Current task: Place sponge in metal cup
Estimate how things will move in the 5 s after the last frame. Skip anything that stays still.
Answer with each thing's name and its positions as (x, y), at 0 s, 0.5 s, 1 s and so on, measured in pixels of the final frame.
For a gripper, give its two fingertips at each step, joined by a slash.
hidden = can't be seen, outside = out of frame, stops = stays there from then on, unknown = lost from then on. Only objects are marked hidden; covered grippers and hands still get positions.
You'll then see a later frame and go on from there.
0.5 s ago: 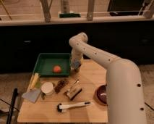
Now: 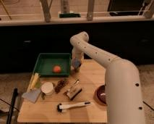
robot's right gripper: (78, 63)/(74, 61) (82, 65)/(71, 59) (83, 65)/(70, 59) stops

